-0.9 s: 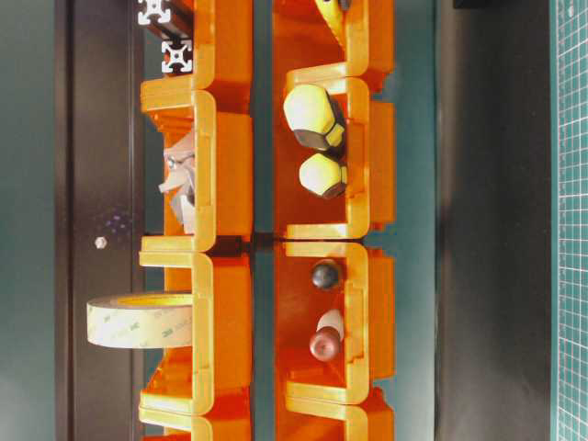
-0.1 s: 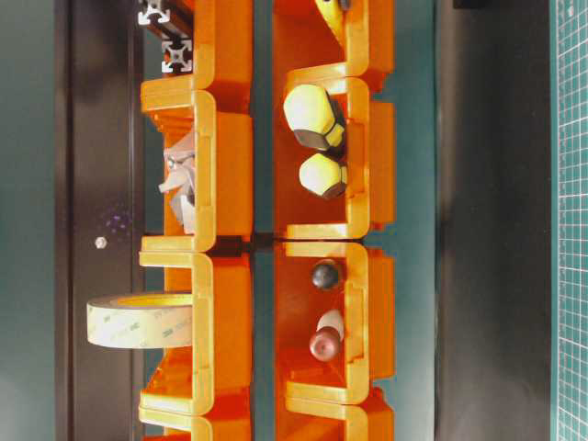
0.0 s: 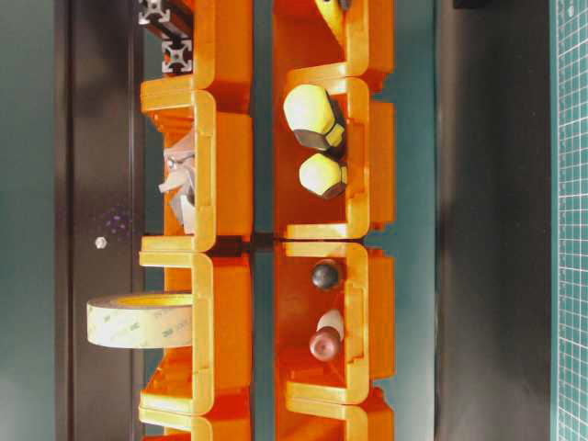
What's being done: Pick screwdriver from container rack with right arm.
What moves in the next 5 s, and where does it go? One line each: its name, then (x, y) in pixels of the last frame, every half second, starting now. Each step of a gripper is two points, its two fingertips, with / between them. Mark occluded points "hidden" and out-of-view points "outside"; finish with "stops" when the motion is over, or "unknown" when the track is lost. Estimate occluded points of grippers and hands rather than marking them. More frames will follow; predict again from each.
large yellow and black screwdriver: (315, 118) (315, 118) (315, 118) (315, 118) (315, 118) (316, 116) (310, 109) (307, 73) (278, 37) (245, 36) (316, 52)
black robot gripper: outside (178, 70)/(190, 57) (145, 58)/(157, 41) (210, 93)/(271, 67) (272, 128)/(370, 97) (295, 136)/(366, 115) (288, 125)/(344, 109) (282, 79)/(337, 61) (259, 11)/(306, 0) outside outside

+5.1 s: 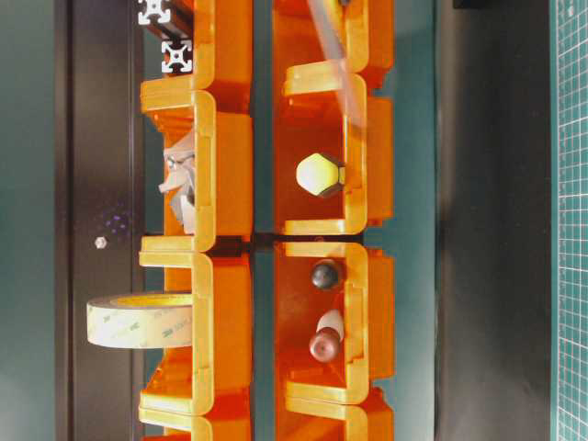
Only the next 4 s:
large yellow and black screwdriver: (336, 57) (525, 96) (551, 84) (563, 105) hidden hidden hidden hidden hidden
black robot gripper: outside outside (551, 122)/(584, 83) (556, 152)/(586, 114) (575, 144)/(586, 101) (583, 115)/(580, 64) (509, 100)/(475, 60) (360, 22)/(366, 9) (355, 16)/(362, 4)

